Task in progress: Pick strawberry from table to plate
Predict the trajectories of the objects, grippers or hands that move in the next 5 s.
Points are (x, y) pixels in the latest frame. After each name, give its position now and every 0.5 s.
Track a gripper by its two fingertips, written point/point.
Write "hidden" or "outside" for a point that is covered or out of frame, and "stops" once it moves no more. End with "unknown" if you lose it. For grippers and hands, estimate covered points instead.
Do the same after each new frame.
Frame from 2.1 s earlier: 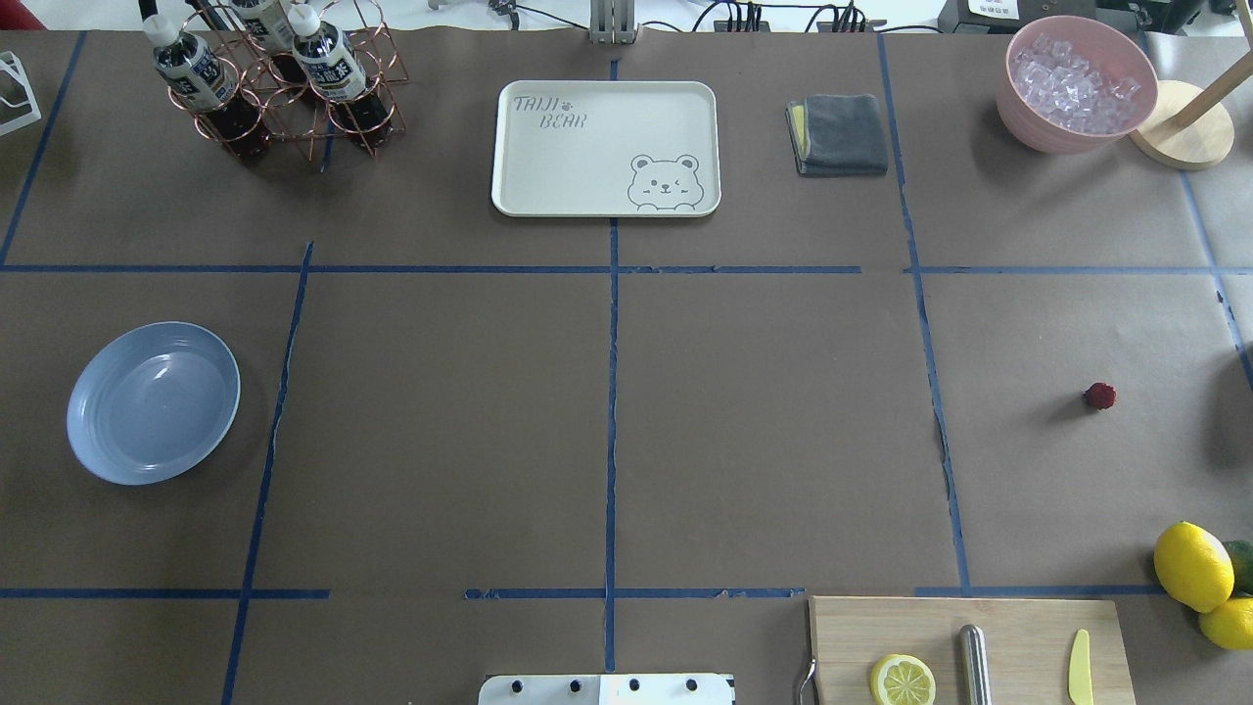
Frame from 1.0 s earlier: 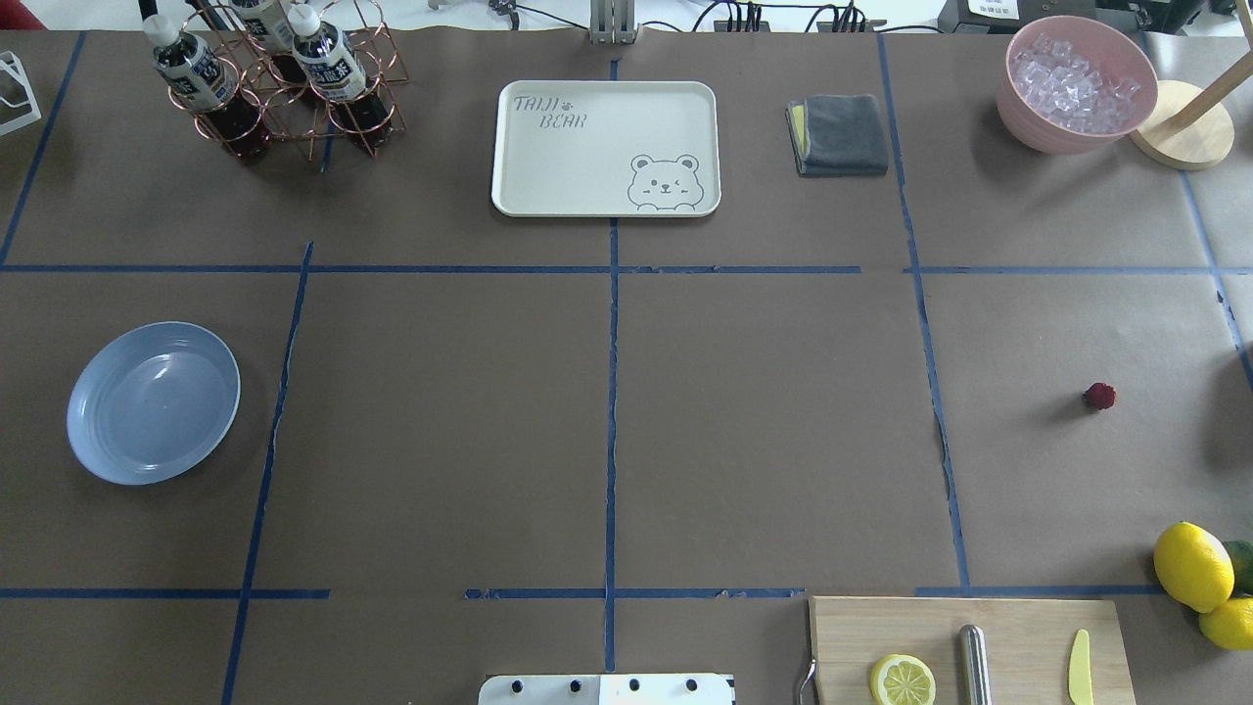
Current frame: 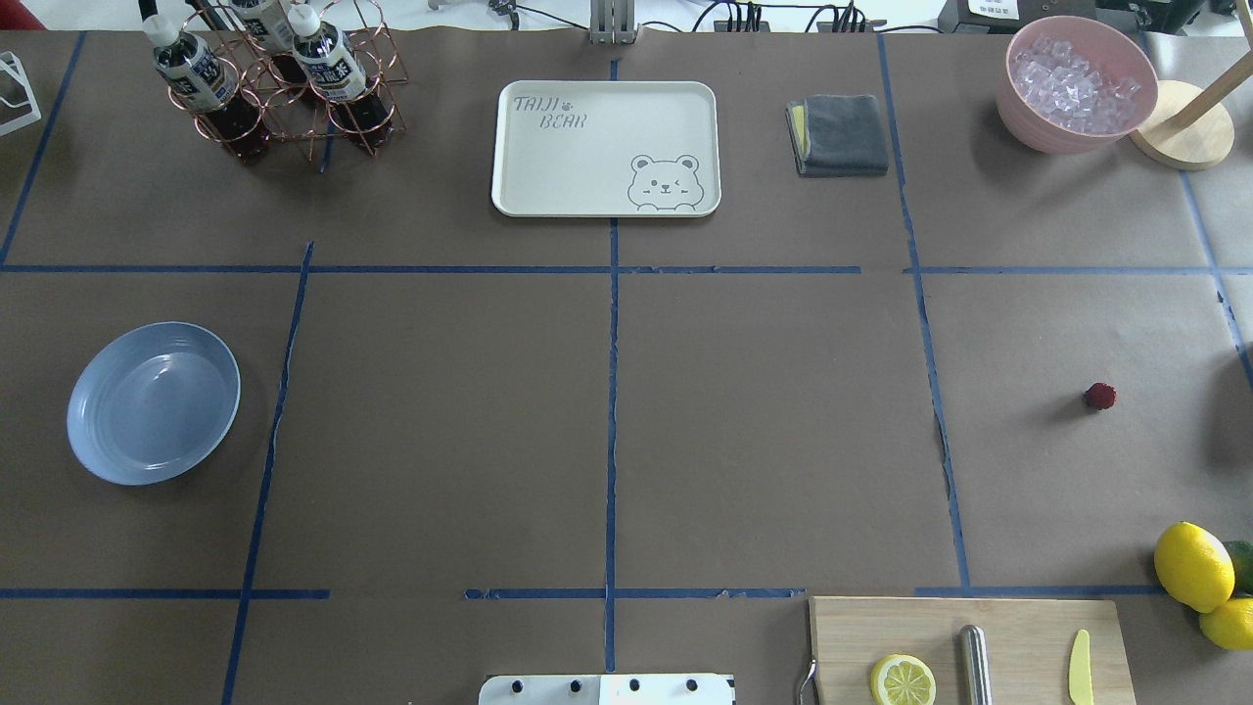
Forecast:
blue plate: (153, 403) (153, 403) (163, 403) (176, 402) (238, 379) (408, 310) (575, 355) (611, 388) stops
robot's left gripper: outside/(4, 278) (69, 352)/(106, 359) (84, 391)/(116, 397) (102, 399)/(104, 399) (150, 365)/(152, 365) (319, 302)/(321, 302) (509, 359)/(512, 358) (535, 386)/(538, 386) (523, 386)/(551, 387) (404, 319)/(475, 331) (99, 195)/(168, 229)
robot's right gripper: outside outside outside outside outside outside outside outside outside outside (1191, 237)/outside

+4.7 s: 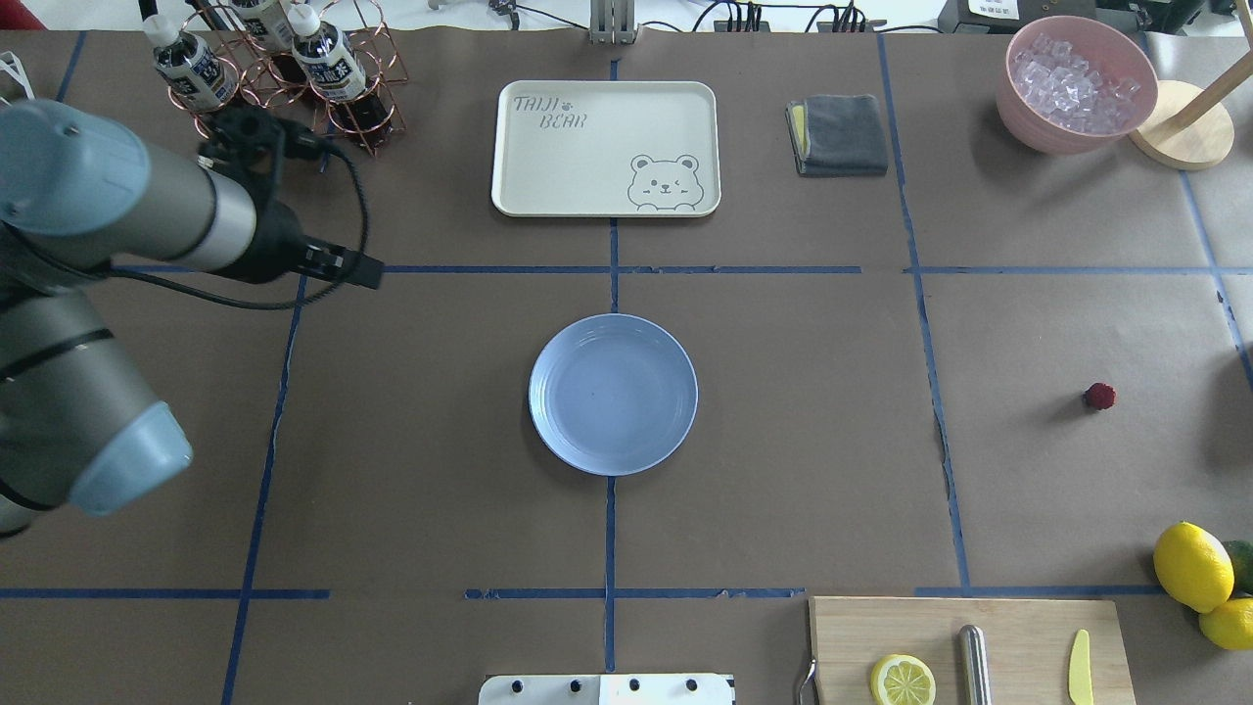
red strawberry: (1100, 396) (1100, 396) (1100, 396) (1100, 396) (1100, 396) (1100, 396) (1100, 396) (1097, 393) (1072, 381) (898, 339) (728, 358)
robot's left gripper: (315, 268)/(387, 287) outside/(61, 224) outside outside stops
robot's right gripper: outside (1124, 250)/(1197, 237) (1070, 286)/(1143, 272) (1113, 351)/(1185, 334) (1091, 390)/(1158, 372) (1074, 402)/(1138, 384) (1078, 401)/(1135, 385) (1087, 399)/(1125, 389) (1064, 384)/(1087, 378) (881, 338)/(906, 337) (706, 364)/(732, 363)

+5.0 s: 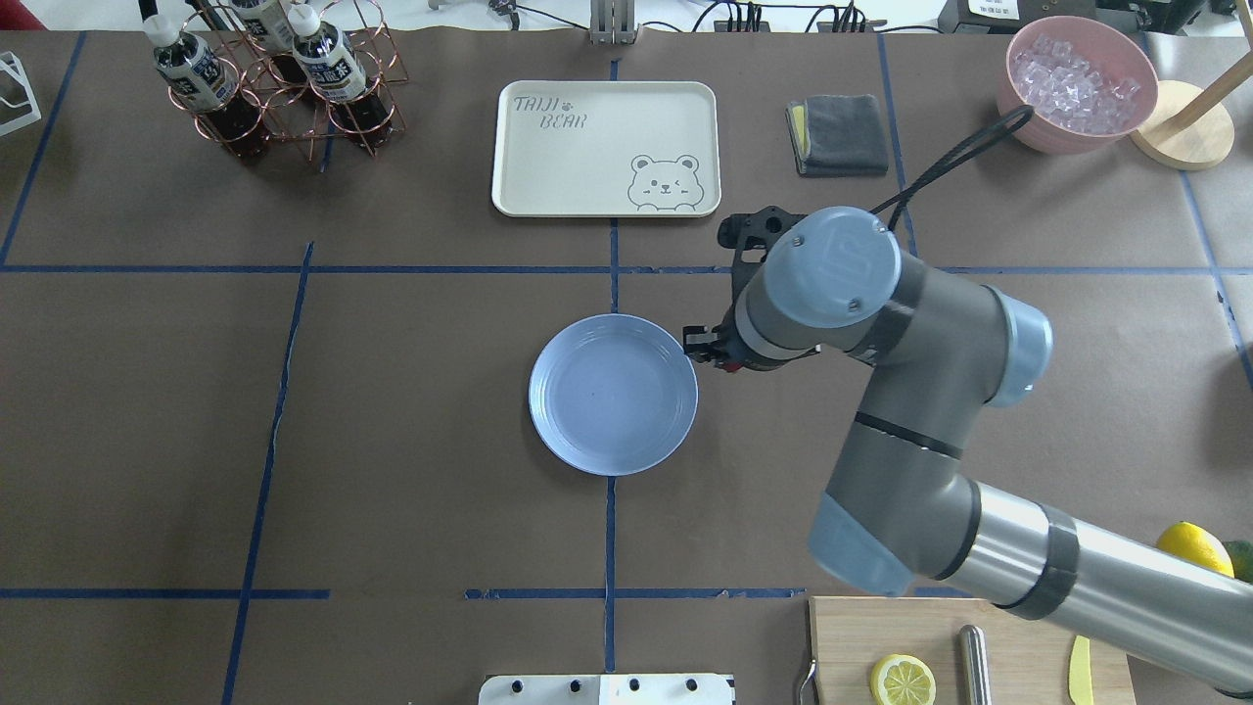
red strawberry: (728, 358) hidden hidden hidden (611, 394) stops
robot's right gripper: (719, 360)/(745, 360) (614, 394)/(638, 395) (602, 398)/(627, 399) (603, 397)/(628, 397) (578, 375)/(640, 376) (727, 241)/(802, 235) (1058, 142)/(1132, 116) outside outside stops

